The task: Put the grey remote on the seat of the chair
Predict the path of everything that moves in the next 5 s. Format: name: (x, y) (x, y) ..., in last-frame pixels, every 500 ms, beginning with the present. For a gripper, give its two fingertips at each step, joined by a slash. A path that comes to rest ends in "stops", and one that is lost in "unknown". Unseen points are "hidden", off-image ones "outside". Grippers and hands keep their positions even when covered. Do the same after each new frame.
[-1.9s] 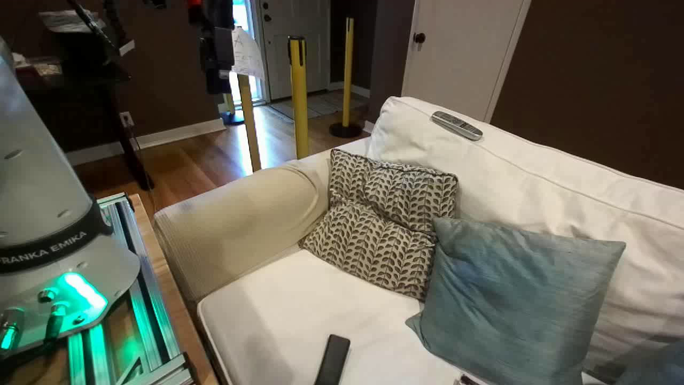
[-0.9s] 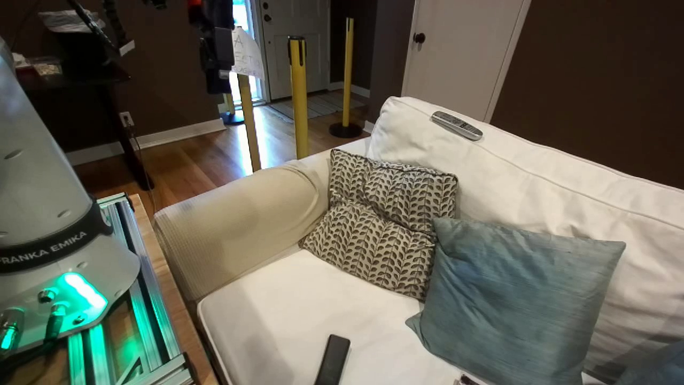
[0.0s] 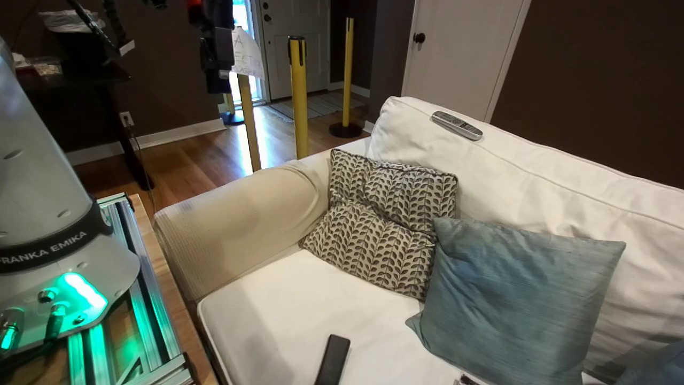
gripper: (226, 93)/(216, 94) (266, 76)/(250, 84) (334, 30)/(311, 43) (368, 15)/(342, 27) (367, 14)/(341, 26) (368, 13)/(342, 25) (402, 19)/(379, 27) (428, 28)/(409, 31) (438, 32)/(420, 34) (442, 33)/(424, 33) (472, 43)/(438, 45)

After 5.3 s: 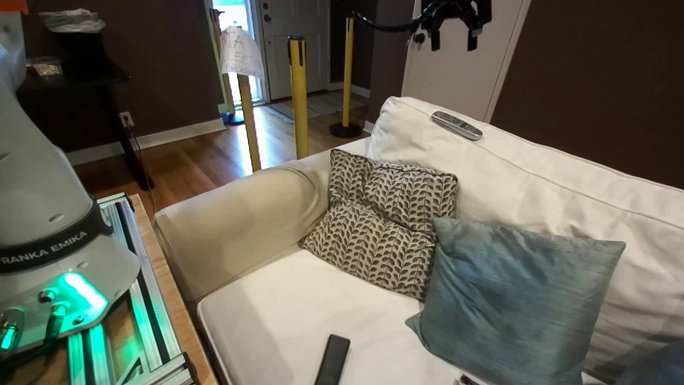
gripper: (473, 50)/(439, 51) (469, 63)/(443, 59) (459, 81)/(444, 72) (457, 95)/(447, 84) (459, 94)/(448, 83) (465, 100)/(452, 87) (457, 113)/(444, 100) (453, 120)/(444, 105) (454, 126)/(450, 110) (455, 129)/(452, 112) (455, 134)/(453, 116)

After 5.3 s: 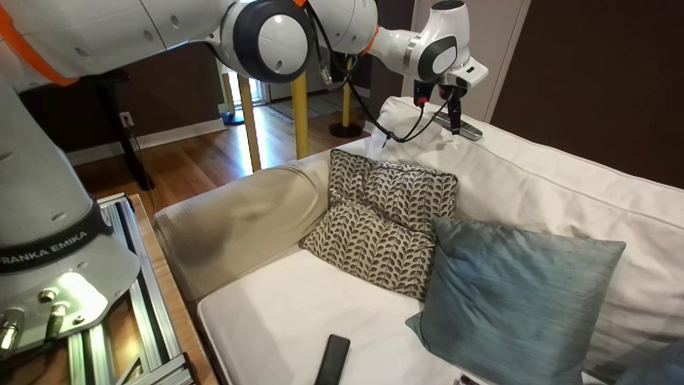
grey remote: (456, 125) (458, 126) (459, 126) (461, 126) (461, 126) (463, 123) (468, 113) (474, 100) (477, 96) (479, 93) (472, 95)
gripper: (457, 134)/(454, 116) (458, 129)/(457, 119) (460, 129)/(458, 112) (457, 134)/(455, 115) (455, 137)/(452, 120) (457, 131)/(455, 121) (462, 122)/(461, 111) (468, 105)/(468, 94) (475, 100)/(476, 89) (471, 101)/(473, 90) (464, 102)/(468, 91)

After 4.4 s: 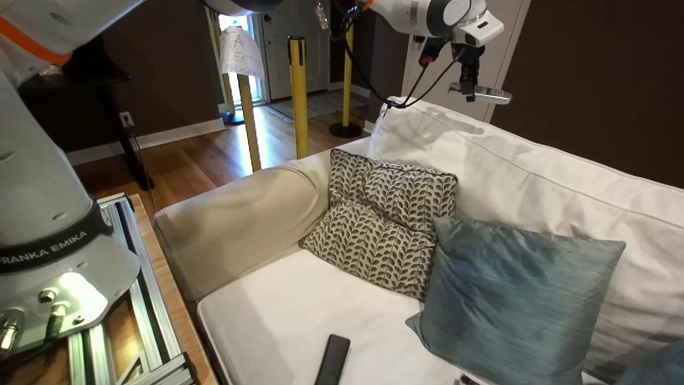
grey remote: (480, 93) (475, 94) (461, 100) (440, 110) (435, 130) (429, 150) (423, 170) (405, 213) (386, 257) (377, 292) (373, 324)
gripper: (472, 101)/(475, 90) (466, 102)/(470, 91) (451, 105)/(457, 94) (428, 115)/(436, 103) (420, 138)/(431, 127) (403, 168)/(419, 160) (404, 167)/(420, 159) (389, 208)/(407, 203) (369, 250)/(388, 250) (367, 276)/(386, 276) (363, 312)/(383, 314)

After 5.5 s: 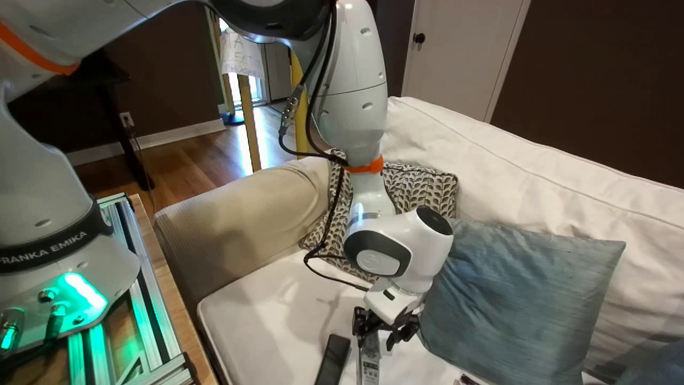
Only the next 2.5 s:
gripper: (361, 344)/(386, 346) (368, 335)/(404, 336) (372, 323)/(407, 314) (380, 295)/(408, 277) (377, 283)/(399, 259) (377, 281)/(397, 254)

